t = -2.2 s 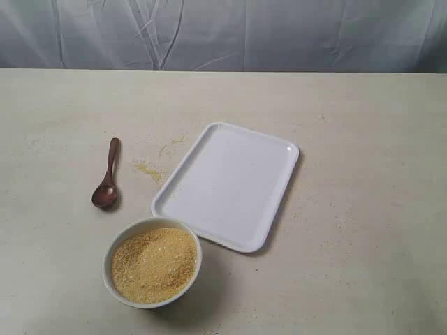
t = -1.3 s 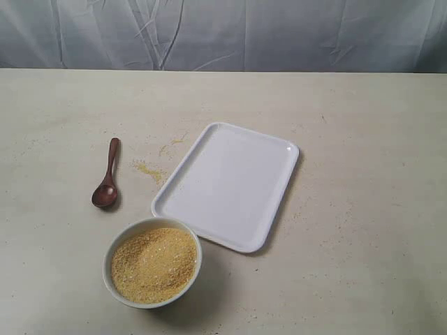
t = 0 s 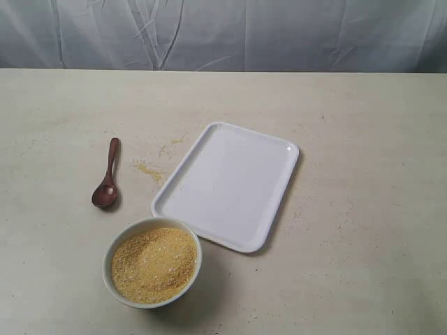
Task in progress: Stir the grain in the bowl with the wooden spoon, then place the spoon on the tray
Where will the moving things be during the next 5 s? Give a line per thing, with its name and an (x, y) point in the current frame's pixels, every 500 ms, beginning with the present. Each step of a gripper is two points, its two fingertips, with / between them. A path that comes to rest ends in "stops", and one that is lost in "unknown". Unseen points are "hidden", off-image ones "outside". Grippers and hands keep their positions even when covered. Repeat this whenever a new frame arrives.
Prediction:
robot's left gripper: outside outside outside (37, 170)/(37, 170) (61, 159)/(61, 160) (65, 152)/(65, 152) (82, 150)/(91, 150) (89, 153)/(114, 151) (105, 159)/(129, 158) (111, 156)/(124, 156) (109, 156)/(121, 157)

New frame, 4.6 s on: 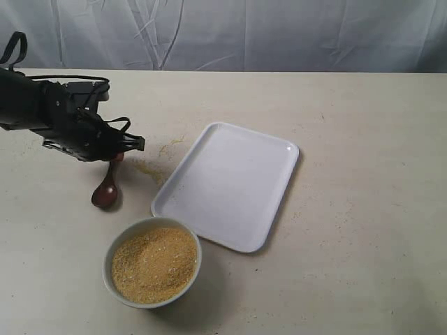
wooden spoon: (109, 178) (109, 178) (98, 177) (97, 131) (130, 184) (149, 219) (147, 225) (146, 230) stops
robot's left gripper: (110, 156)/(123, 156) (108, 156)/(121, 157) (110, 153)/(117, 154) (109, 100)/(117, 99) (160, 167)/(169, 165) (141, 185)/(149, 180) (133, 196)/(141, 191) (129, 202)/(145, 192) (131, 200)/(153, 189) (143, 133)/(144, 132) (179, 144)/(180, 144)

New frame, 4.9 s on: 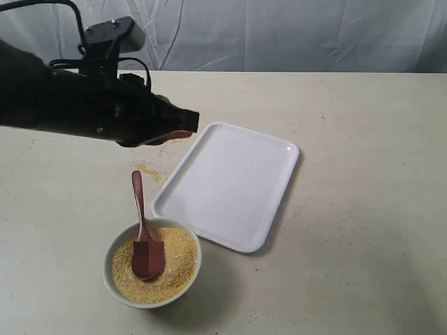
wooden spoon: (145, 234) (145, 234) (137, 240) (129, 247) stops
robot's left gripper: (191, 127)/(191, 127) (183, 146)/(183, 147) (137, 188)/(137, 189) (102, 210)/(102, 210) (87, 195)/(87, 196) (98, 121)/(98, 121) (50, 133)/(50, 133) (14, 153)/(14, 153) outside (19, 207)/(19, 207) (17, 242)/(50, 204)

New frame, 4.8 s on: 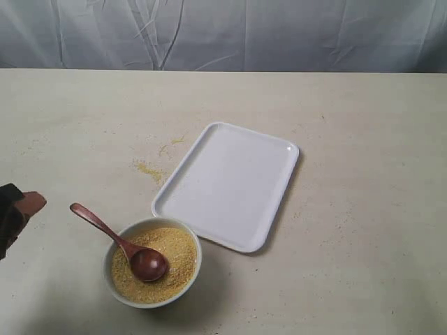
wooden spoon: (126, 248) (126, 248) (127, 249) (127, 250) (117, 246) (120, 212) (114, 196) (123, 203) (131, 203) (139, 203) (145, 218)
robot's left gripper: (13, 231)/(40, 198) (41, 236)/(70, 198) (80, 223)/(106, 188) (98, 208)/(107, 198) (109, 186)/(112, 182) (131, 146)/(134, 145) (139, 152)/(144, 155) (151, 139)/(155, 142) (148, 135)/(152, 139) (166, 152)/(170, 155) (186, 177)/(189, 180)

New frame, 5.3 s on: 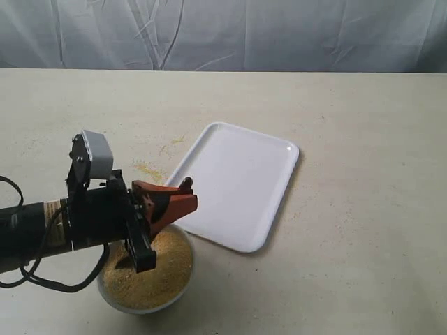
wooden spoon: (147, 234) (147, 210) (144, 224) (142, 238) (147, 205) (149, 239) (150, 228) (150, 223) (148, 227) (148, 224) (148, 215)
robot's left gripper: (195, 197)/(197, 201) (188, 160)/(191, 164) (185, 177)/(189, 181) (195, 202)/(198, 205) (196, 161)/(199, 165) (206, 207)/(208, 211) (202, 174)/(205, 178) (205, 203)/(208, 207) (197, 163)/(200, 166) (206, 208)/(208, 211) (198, 178)/(200, 180)

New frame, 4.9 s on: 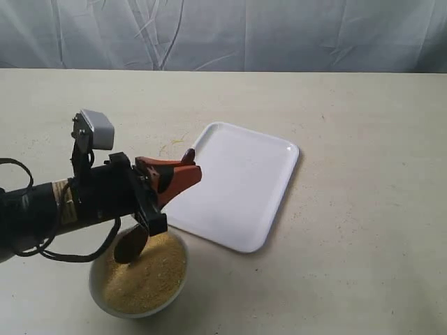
wooden spoon: (149, 215) (147, 217) (150, 208) (139, 177) (186, 120) (222, 168) (242, 193) (238, 188) stops
robot's left gripper: (198, 169)/(201, 172) (201, 198)/(203, 200) (203, 164)/(206, 167) (193, 130)/(197, 131) (232, 79)/(235, 78) (263, 150)/(266, 149) (257, 163)/(280, 155) (229, 145)/(257, 147) (244, 120)/(247, 120) (157, 84)/(157, 84) outside

